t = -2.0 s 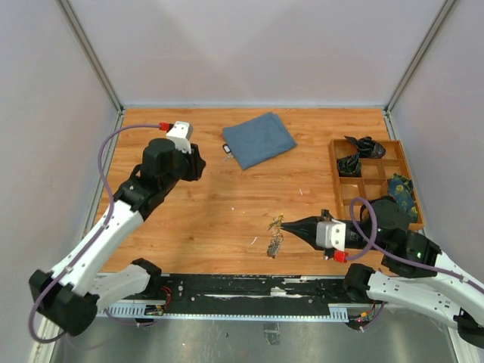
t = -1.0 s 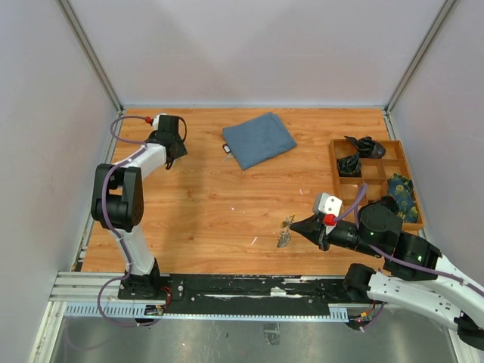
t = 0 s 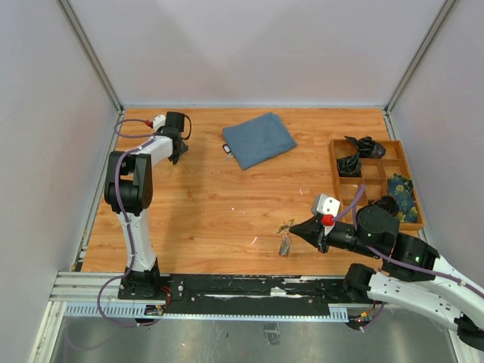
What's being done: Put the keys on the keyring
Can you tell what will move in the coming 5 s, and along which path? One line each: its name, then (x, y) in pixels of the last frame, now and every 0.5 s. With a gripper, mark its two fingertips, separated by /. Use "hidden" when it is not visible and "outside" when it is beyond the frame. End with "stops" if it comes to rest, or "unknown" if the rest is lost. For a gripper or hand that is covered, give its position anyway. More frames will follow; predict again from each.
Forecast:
keyring with metal clips: (285, 239) (284, 236) (285, 233) (280, 231) (266, 232) (254, 230) (250, 224) (258, 217) (264, 217) (275, 222) (276, 223)
key with yellow tag: hidden hidden hidden hidden (219, 165) (241, 180) (258, 193) (263, 196) (264, 196) (262, 198) (267, 211)
robot's left gripper: (173, 157)/(179, 152) (176, 155)/(176, 155) (176, 156)/(176, 156) (197, 148)/(197, 148) (220, 156)/(220, 156) (244, 170)/(244, 170) (259, 181)/(259, 181) (264, 184)/(264, 184) (264, 184)/(264, 184) (266, 188)/(266, 188) (271, 200)/(271, 200)
robot's right gripper: (289, 228)/(289, 228) (289, 229)/(289, 228) (289, 226)/(290, 226) (287, 221)/(287, 220) (266, 216)/(266, 215) (252, 219)/(252, 219) (253, 211)/(253, 211) (262, 204)/(262, 204) (267, 204)/(267, 204) (279, 208)/(280, 208) (279, 213)/(280, 213)

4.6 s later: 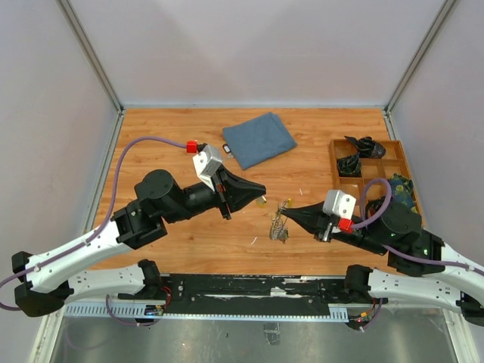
keyring with metal clips: (280, 222) (275, 224) (272, 230) stops
key with yellow tag: (262, 200) (269, 215) (267, 225) (267, 225) (268, 225) (268, 226) (268, 228) (270, 234) (271, 230) stops
robot's left gripper: (266, 190)/(266, 190) (274, 206)/(274, 206) (273, 217)/(273, 217) (273, 218)/(273, 218) (273, 218)/(273, 218) (274, 219)/(274, 219) stops
robot's right gripper: (281, 210)/(281, 210) (279, 213)/(279, 213) (275, 221)/(275, 220) (274, 221)/(274, 221) (276, 221)/(276, 220) (276, 221)/(276, 220) (276, 220)/(276, 220) (276, 218)/(276, 218) (277, 220)/(276, 219) stops

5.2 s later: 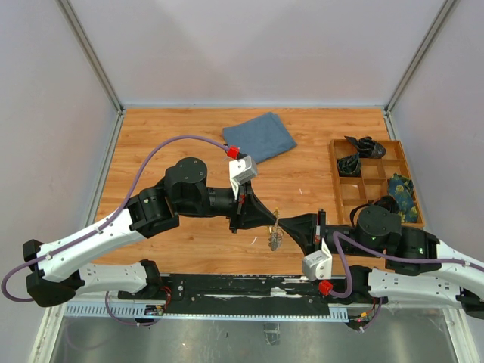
keyring with metal clips: (275, 231) (275, 235) (276, 236) (272, 236) (267, 229) (267, 225) (262, 230) (263, 229) (263, 229) (263, 233) (260, 227)
key with yellow tag: (271, 229) (271, 229) (271, 229) (268, 228) (263, 222) (265, 221) (261, 223) (261, 225) (261, 225) (262, 225) (258, 220)
robot's left gripper: (275, 222)/(275, 222) (276, 222)/(276, 222) (276, 222)/(276, 222) (276, 218)/(276, 219) (264, 201)/(267, 211) (262, 198)/(265, 215) (264, 204)/(265, 216) (268, 212)/(268, 218) (268, 213)/(269, 218) (268, 216)/(268, 216) (264, 210)/(264, 210)
robot's right gripper: (277, 223)/(277, 223) (277, 226)/(277, 225) (278, 228)/(278, 228) (275, 226)/(275, 225) (271, 217)/(271, 217) (272, 213)/(273, 213) (268, 217)/(268, 217) (267, 217)/(267, 217) (267, 218)/(267, 217) (269, 220)/(270, 215) (282, 213)/(285, 204)

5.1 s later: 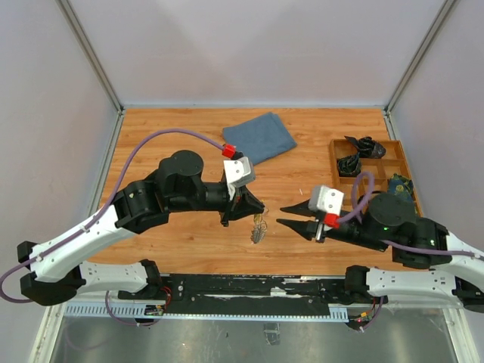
keyring with metal clips: (259, 225) (256, 234) (257, 234) (254, 235) (255, 235) (258, 237) (254, 238) (254, 238) (257, 237) (261, 236) (262, 234)
key with yellow tag: (257, 219) (253, 224) (254, 225) (252, 227) (252, 227) (253, 228) (252, 229) (252, 229) (255, 228) (259, 227) (260, 226)
robot's left gripper: (264, 210)/(264, 210) (259, 217)/(259, 217) (259, 218)/(259, 218) (258, 221)/(258, 221) (257, 221)/(257, 221) (257, 222)/(257, 222) (257, 223)/(257, 223) (257, 224)/(257, 224) (256, 217)/(257, 225) (254, 215)/(255, 227) (258, 217)/(258, 222)
robot's right gripper: (276, 218)/(278, 210) (270, 223)/(271, 216) (260, 228)/(260, 222) (258, 225)/(258, 224) (260, 226)/(260, 226) (265, 228)/(266, 216) (258, 229)/(258, 221) (257, 226)/(256, 224) (257, 225)/(257, 225) (264, 222)/(264, 222) (264, 221)/(264, 221)

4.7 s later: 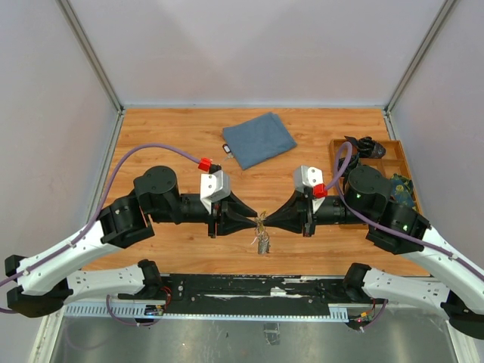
keyring with metal clips: (262, 234) (262, 234) (265, 228) (264, 229) (263, 230) (264, 229) (261, 226) (254, 230) (253, 233) (254, 234) (253, 228)
key with yellow tag: (259, 228) (260, 225) (263, 222) (263, 222) (263, 222) (263, 222) (257, 219) (250, 223) (251, 227) (251, 228) (254, 222)
robot's left gripper: (257, 216)/(257, 224) (258, 218)/(259, 221) (261, 220)/(261, 221) (254, 209)/(254, 219) (263, 212)/(263, 220) (265, 215)/(265, 215) (265, 211)/(265, 211) (254, 217)/(254, 217) stops
robot's right gripper: (264, 222)/(264, 221) (265, 220)/(265, 219) (267, 215)/(267, 215) (266, 214)/(266, 214) (266, 215)/(266, 214) (267, 215)/(267, 215) (273, 223)/(274, 214) (267, 224)/(268, 215) (256, 220)/(256, 214) (253, 222)/(253, 221) (256, 217)/(256, 217)

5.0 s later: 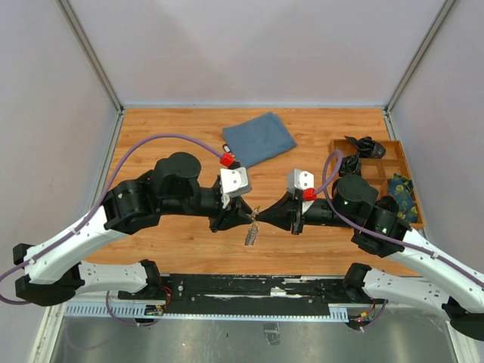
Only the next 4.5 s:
key with yellow tag: (254, 222) (256, 223) (263, 242) (259, 241) (260, 229) (262, 217) (258, 220) (256, 219) (258, 217) (260, 217)
robot's left gripper: (252, 213)/(253, 221) (256, 211)/(257, 216) (259, 209)/(260, 216) (260, 213)/(260, 213) (259, 214)/(259, 214) (255, 217)/(255, 217) stops
robot's right gripper: (256, 217)/(256, 216) (258, 214)/(258, 213) (261, 214)/(261, 214) (261, 214)/(261, 213) (268, 217)/(269, 208) (262, 219)/(264, 210) (258, 219)/(259, 212) (257, 216)/(257, 215) (262, 214)/(262, 213) (264, 214)/(265, 213)

